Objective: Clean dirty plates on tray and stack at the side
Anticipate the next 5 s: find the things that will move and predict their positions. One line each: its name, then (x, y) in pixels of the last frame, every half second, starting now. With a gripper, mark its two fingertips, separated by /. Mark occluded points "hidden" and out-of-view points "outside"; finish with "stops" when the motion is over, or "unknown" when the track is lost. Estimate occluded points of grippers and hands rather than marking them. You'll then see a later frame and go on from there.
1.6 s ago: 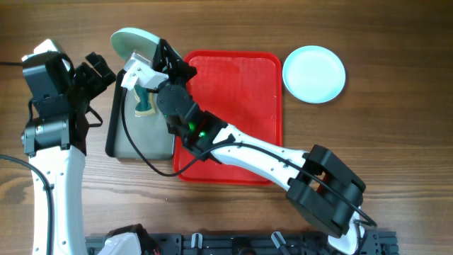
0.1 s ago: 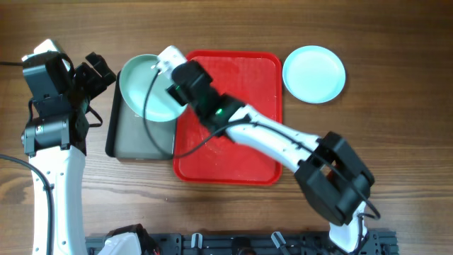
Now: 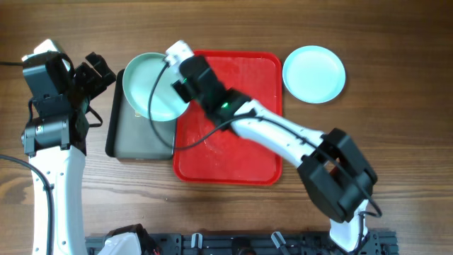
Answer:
mint green plate: (156, 86) (196, 73) (236, 59) (272, 48) (285, 49) (298, 50) (309, 61) (314, 69) (314, 73) stops
robot's right gripper: (180, 65)/(180, 65) (193, 70)/(193, 70) (264, 47)/(264, 47) (312, 44)/(312, 44) (330, 43)/(330, 43) (330, 48)/(331, 48) (350, 63)/(350, 63) (346, 78)/(347, 78) (344, 81)/(347, 82) (329, 77)/(350, 83) (309, 62)/(338, 69)

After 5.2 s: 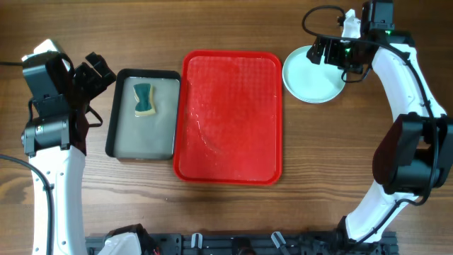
robot's right gripper: (308, 55)/(336, 62) (308, 49)/(337, 56) (308, 49)/(337, 55) (308, 49)/(337, 55) (308, 49)/(337, 56) (308, 49)/(337, 55) (309, 39)/(340, 44) (319, 23)/(365, 10) (348, 85)/(411, 58) (319, 122)/(369, 102) (314, 133)/(358, 118)

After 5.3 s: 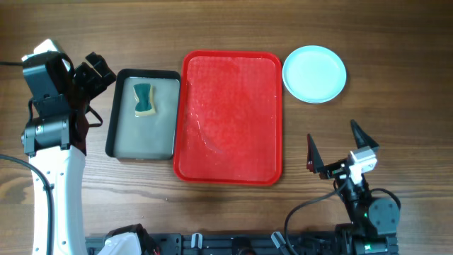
robot's left gripper: (69, 82)/(101, 60) (69, 82)/(101, 60) (69, 82)/(101, 60) (69, 82)/(101, 60) (69, 82)/(101, 60) (69, 82)/(101, 60) (61, 81)/(95, 57) (33, 101)/(79, 83) (42, 174)/(90, 162) (56, 216)/(102, 208) (50, 191)/(95, 189)

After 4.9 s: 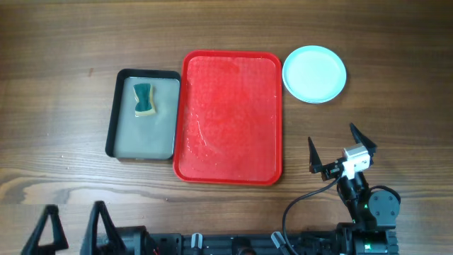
robot's left gripper: (53, 203)/(99, 199) (47, 142)/(89, 150) (60, 138)/(100, 150) (62, 145)/(103, 161) (84, 128)/(118, 130) (98, 143)/(129, 130) (105, 138)/(143, 133) (109, 137)/(147, 133) stops

